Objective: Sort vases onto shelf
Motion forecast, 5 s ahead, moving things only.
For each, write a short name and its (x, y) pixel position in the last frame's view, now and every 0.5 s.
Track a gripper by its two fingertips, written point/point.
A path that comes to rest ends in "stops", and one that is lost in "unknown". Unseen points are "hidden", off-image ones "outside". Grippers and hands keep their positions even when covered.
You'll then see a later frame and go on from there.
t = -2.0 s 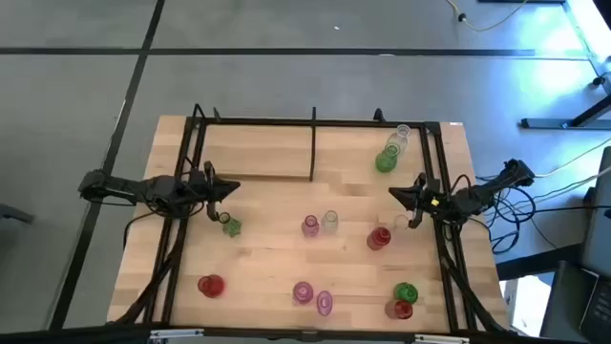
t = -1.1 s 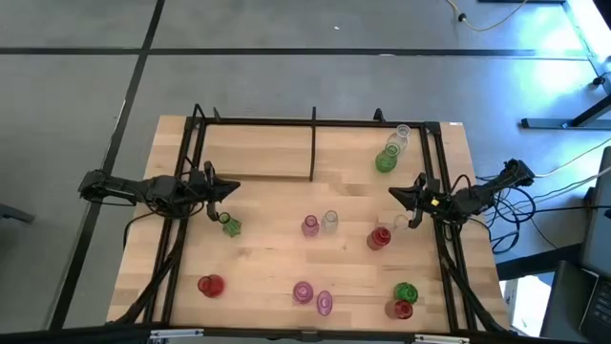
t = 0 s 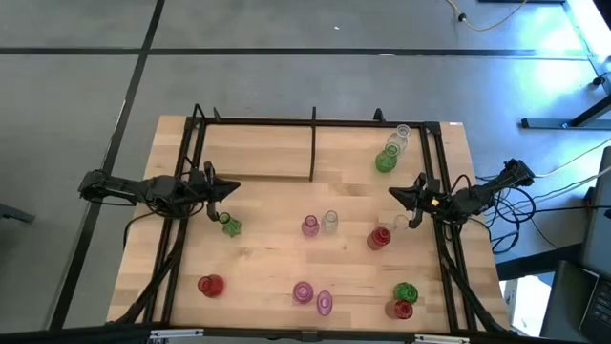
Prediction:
robot's left gripper: (241, 185)/(241, 185) (241, 184)/(241, 184) (237, 180)/(237, 180) (230, 170)/(230, 170) (185, 141)/(185, 142) (202, 120)/(202, 120) (210, 115)/(214, 123) (208, 108)/(216, 119) (213, 111)/(220, 121) (217, 114)/(223, 125) (216, 115)/(223, 125)
robot's right gripper: (389, 191)/(389, 191) (390, 189)/(390, 189) (402, 175)/(402, 175) (409, 167)/(409, 167) (438, 148)/(435, 146) (413, 134)/(427, 119) (409, 116)/(427, 107) (404, 110)/(417, 109) (405, 121)/(417, 118) (412, 120)/(423, 119) (396, 148)/(407, 147)

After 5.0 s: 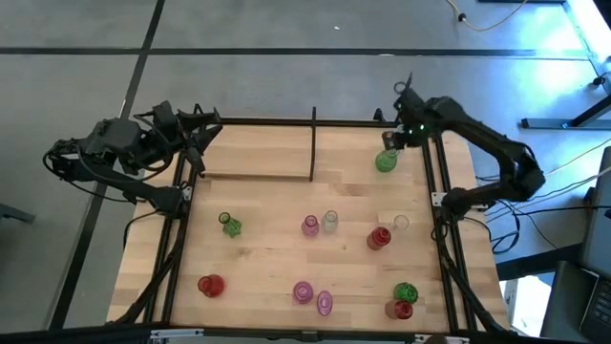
round green glass vase: (388, 158) (387, 160) (380, 153) (373, 146) (367, 140) (341, 140) (316, 140) (290, 140) (284, 157) (293, 157) (297, 154)
robot's right gripper: (396, 148)/(407, 147) (390, 152)/(400, 151) (390, 153)/(391, 152) (387, 153)/(387, 153) (372, 136)/(372, 136) (331, 114)/(331, 114) (308, 117)/(308, 117) (296, 136)/(296, 136) (287, 151)/(287, 151) (297, 153)/(297, 153) (300, 148)/(300, 148)

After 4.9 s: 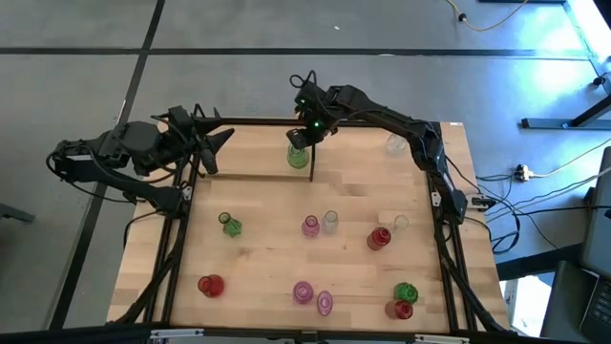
robot's left gripper: (227, 119)/(233, 129) (227, 120)/(234, 129) (227, 121)/(234, 131) (227, 121)/(234, 131) (227, 121)/(234, 131) (227, 121)/(234, 131) (257, 166)/(261, 176) (272, 172)/(273, 172) (292, 181)/(292, 181) (296, 178)/(296, 178) (294, 168)/(294, 168)
robot's right gripper: (299, 148)/(299, 148) (294, 154)/(294, 154) (295, 150)/(295, 150) (294, 147)/(297, 147) (292, 148)/(298, 147) (293, 138)/(300, 137) (312, 111)/(318, 108) (360, 85)/(365, 82) (381, 83)/(385, 79) stops

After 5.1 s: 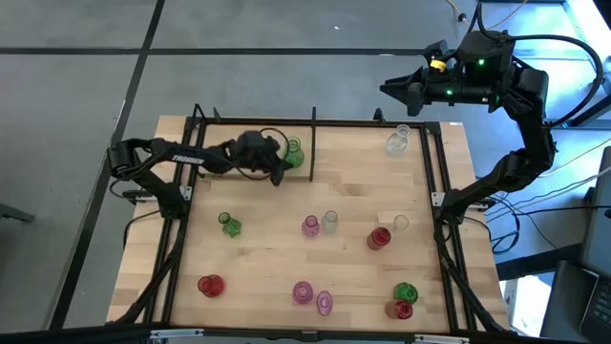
round green glass vase: (294, 152) (295, 147) (296, 145) (296, 141) (297, 137) (297, 134) stops
robot's left gripper: (293, 166)/(293, 166) (294, 161)/(294, 161) (297, 159)/(297, 159) (297, 154)/(297, 154) (295, 148)/(295, 148) (293, 144)/(293, 144) (293, 142)/(293, 142) (291, 139)/(291, 139) (296, 148)/(296, 148) (305, 147)/(305, 147) (303, 145)/(303, 145)

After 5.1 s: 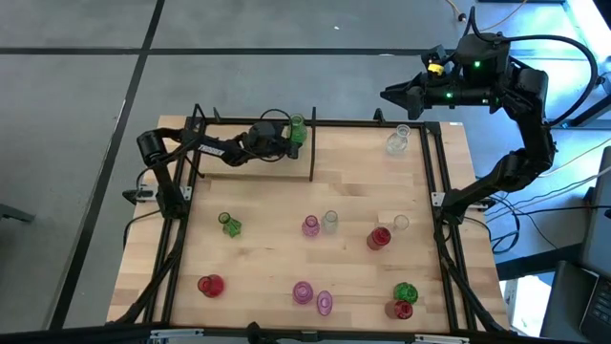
robot's left gripper: (302, 144)/(302, 144) (301, 151)/(301, 151) (290, 141)/(290, 141) (287, 139)/(287, 139) (289, 134)/(289, 134) (279, 125)/(279, 125) (249, 144)/(249, 144) (225, 188)/(225, 188) (226, 200)/(227, 207) (223, 206)/(225, 214) (224, 212)/(225, 218)
robot's right gripper: (382, 94)/(386, 90) (382, 94)/(386, 90) (382, 95)/(386, 91) (382, 96)/(386, 93) (382, 96)/(386, 93) (382, 97)/(386, 92) (392, 105)/(396, 99) (385, 103)/(389, 97) (377, 103)/(381, 96) stops

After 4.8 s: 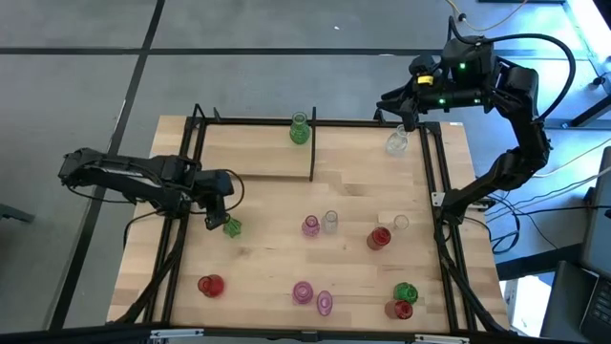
star-shaped green glass vase: (230, 225) (230, 227) (270, 190) (286, 167) (296, 153) stops
robot's left gripper: (224, 208)/(227, 216) (227, 219)/(227, 220) (265, 173)/(265, 174) (285, 148)/(285, 148) (292, 145)/(292, 146) (294, 143)/(295, 144) (295, 140)/(297, 142) (296, 139)/(298, 140) (296, 136)/(298, 138) (287, 135)/(287, 136) (294, 160)/(294, 160)

